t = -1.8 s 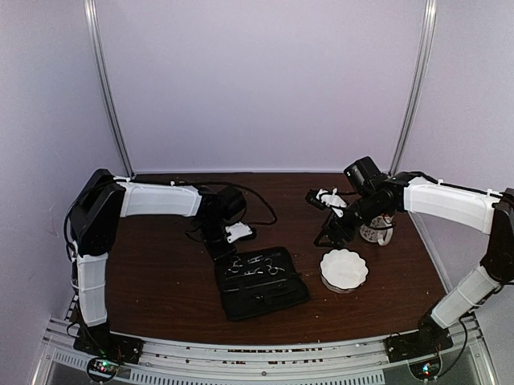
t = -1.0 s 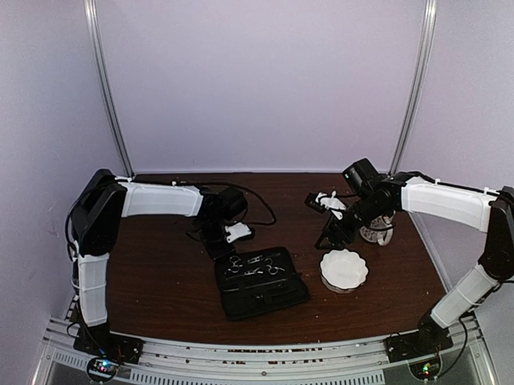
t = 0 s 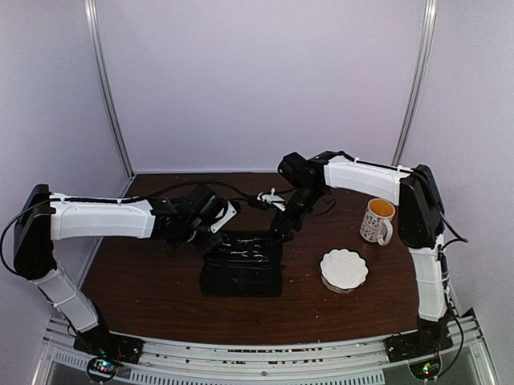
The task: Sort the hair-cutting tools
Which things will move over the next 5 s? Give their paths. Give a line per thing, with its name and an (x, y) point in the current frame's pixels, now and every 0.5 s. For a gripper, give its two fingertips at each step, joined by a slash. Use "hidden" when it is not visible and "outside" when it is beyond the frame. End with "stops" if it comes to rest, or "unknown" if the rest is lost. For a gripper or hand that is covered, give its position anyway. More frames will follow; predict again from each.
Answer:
black zippered tool case: (242, 264) (239, 271) (237, 278) (236, 280) (236, 280) (236, 280) (236, 279) (237, 275) stops
left gripper: (206, 256)/(221, 245) (198, 259)/(213, 247) (191, 262)/(205, 248) (201, 283)/(217, 273) (215, 301)/(233, 295) (224, 301)/(243, 296) (224, 302)/(243, 298) (232, 300)/(250, 296) (239, 296)/(257, 290) stops
right gripper: (273, 243)/(283, 241) (275, 261)/(283, 259) (277, 278)/(283, 277) (279, 280)/(285, 280) (281, 278)/(286, 278) (280, 275)/(286, 275) (280, 271)/(286, 272) (282, 266)/(288, 267) (285, 263)/(291, 265) stops

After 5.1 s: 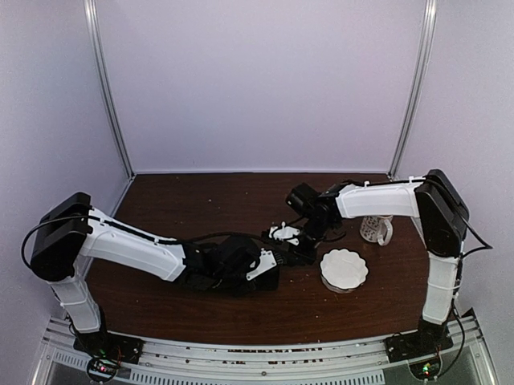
black zippered tool case: (238, 272) (237, 272) (238, 271) (239, 267) (237, 266) (220, 279) (220, 279) (222, 278) (226, 277) stops
left gripper: (235, 295)/(253, 289) (234, 298)/(251, 290) (220, 301)/(236, 292) (221, 281)/(234, 271) (220, 267)/(231, 256) (213, 280)/(223, 269) (215, 277)/(226, 266) (218, 274)/(228, 263) (217, 276)/(227, 266) (215, 285)/(226, 274) (203, 311)/(222, 304)
right gripper: (287, 264)/(292, 265) (287, 275)/(292, 276) (285, 274)/(291, 274) (281, 259)/(286, 260) (274, 249)/(279, 249) (258, 259)/(263, 259) (258, 260)/(263, 260) (259, 257)/(264, 257) (261, 251)/(265, 250) (262, 247)/(267, 246) (265, 252)/(270, 252)

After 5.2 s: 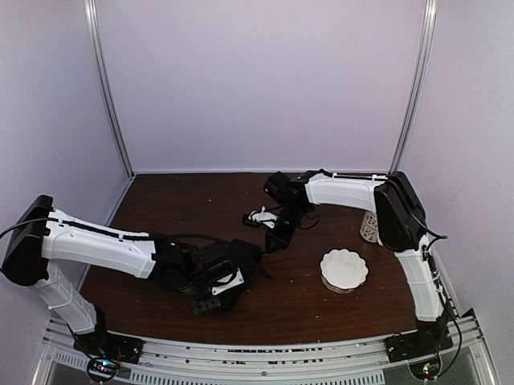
black zippered tool case: (230, 274) (230, 273) (238, 270) (243, 268) (247, 265) (248, 257) (246, 258) (246, 259) (246, 259) (243, 259) (238, 258)
left gripper: (198, 314)/(219, 309) (202, 316)/(225, 313) (213, 314)/(235, 307) (219, 312)/(238, 303) (211, 297)/(227, 287) (202, 267)/(212, 254) (216, 231)/(224, 225) (215, 239)/(223, 233) (213, 238)/(221, 233) (205, 244)/(213, 238) (198, 246)/(205, 240)
right gripper: (266, 253)/(271, 253) (269, 258)/(274, 258) (268, 278)/(274, 279) (266, 287)/(271, 287) (270, 280)/(275, 280) (274, 251)/(279, 251) (272, 252)/(277, 253) (271, 253)/(277, 253) (271, 253)/(277, 254) (275, 252)/(279, 253) (279, 252)/(284, 252)

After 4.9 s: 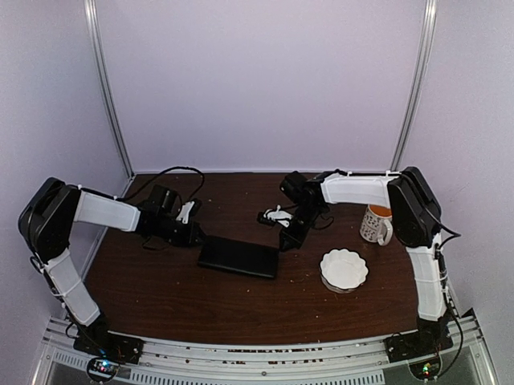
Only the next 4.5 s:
black zippered tool case: (239, 257) (233, 265) (228, 273) (229, 272) (230, 272) (230, 272) (232, 269) (234, 264) stops
left gripper: (198, 245)/(206, 239) (194, 252)/(201, 243) (189, 259)/(197, 248) (210, 283)/(225, 276) (227, 297)/(246, 293) (234, 300)/(255, 299) (232, 298)/(252, 295) (228, 295)/(247, 290) (200, 229)/(215, 210) (153, 184)/(159, 157)
right gripper: (279, 250)/(284, 251) (278, 261)/(283, 262) (276, 272)/(282, 273) (277, 270)/(282, 271) (277, 269)/(283, 270) (277, 269)/(283, 270) (280, 275)/(286, 276) (285, 283)/(291, 283) (321, 226)/(349, 226) (381, 167)/(393, 183)

